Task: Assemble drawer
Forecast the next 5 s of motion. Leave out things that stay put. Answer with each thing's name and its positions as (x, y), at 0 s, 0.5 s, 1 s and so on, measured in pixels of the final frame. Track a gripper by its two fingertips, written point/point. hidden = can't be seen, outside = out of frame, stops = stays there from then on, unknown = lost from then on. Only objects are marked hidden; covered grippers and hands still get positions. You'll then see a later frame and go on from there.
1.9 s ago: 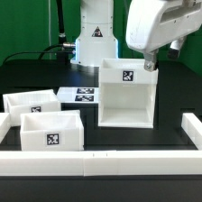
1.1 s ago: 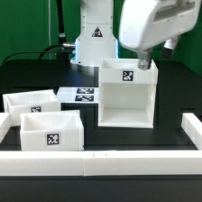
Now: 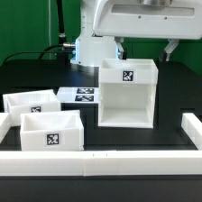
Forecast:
white drawer housing: (128, 93) (128, 93) (128, 93) (128, 93) (128, 93) (126, 93) (126, 93) (132, 99) (135, 103) (138, 106) (140, 110)
gripper: (127, 59)/(160, 61) (132, 60)/(165, 61) (135, 68)/(167, 68) (136, 72)/(167, 72) (138, 74)/(165, 74) (151, 74)/(152, 74) (151, 74)/(152, 74) (156, 78)/(157, 78) (173, 89)/(175, 89) (177, 91)/(179, 91) (175, 92)/(177, 92)

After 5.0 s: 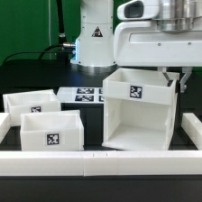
white drawer housing: (140, 110) (149, 108) (158, 107) (166, 108) (172, 112) (173, 115) stops
gripper: (175, 92)/(177, 92) (178, 91)/(180, 91) (176, 93)/(178, 93) (180, 93)/(181, 93) (187, 100)/(188, 101) (188, 103)/(189, 104) (184, 99)/(193, 103) (164, 69)/(189, 71) (162, 67)/(189, 68) (138, 70)/(178, 66) (113, 74)/(156, 68)

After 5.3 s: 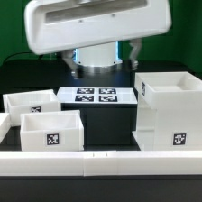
white drawer with knob: (52, 132) (52, 132) (52, 132) (52, 132) (52, 132) (52, 132) (52, 132) (52, 132) (47, 133) (49, 122) (59, 117)
gripper: (84, 77)/(126, 70) (67, 83)/(107, 76) (51, 96)/(90, 90) (54, 110)/(90, 103) (52, 115)/(89, 109) (50, 126)/(85, 120) (51, 133)/(85, 128) (51, 134)/(85, 129) (64, 132)/(74, 131) (69, 127)/(71, 126) (75, 106)/(77, 106)

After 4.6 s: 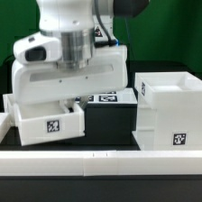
white drawer with knob: (50, 119) (61, 117) (72, 116) (85, 120) (104, 123) (107, 128) (110, 134) (113, 135) (117, 135) (121, 135) (121, 135)
gripper: (72, 119)/(74, 119) (75, 106)/(77, 106) (81, 110)/(83, 109) (82, 112)/(83, 111) (88, 114)/(88, 113) (93, 123)/(92, 122) (94, 126)/(94, 126) (99, 130)/(99, 129) (103, 131)/(103, 131) (105, 131)/(104, 130) (105, 130)/(104, 129)

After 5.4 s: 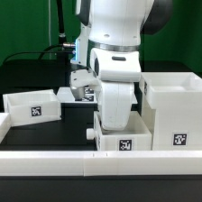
white drawer with knob: (122, 135) (124, 136) (125, 135) (124, 136) (125, 136) (125, 136) (124, 136) (124, 136) (124, 136) (123, 136) (127, 136)
gripper: (104, 130)/(104, 129) (110, 130)/(110, 129) (110, 130)/(110, 129) (109, 130)/(109, 129) (110, 130)/(110, 130) (109, 130)/(109, 130) (108, 130)/(108, 130) stops

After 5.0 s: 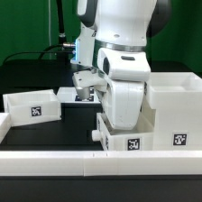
gripper: (108, 131)/(107, 130) (109, 131)/(108, 130) (109, 131)/(109, 130) (115, 131)/(115, 130) (114, 131)/(114, 130) (115, 129)/(115, 119) (106, 116)/(107, 104) (93, 112)/(93, 100) (76, 125)/(78, 111) (72, 134)/(75, 119) (85, 138)/(87, 122)

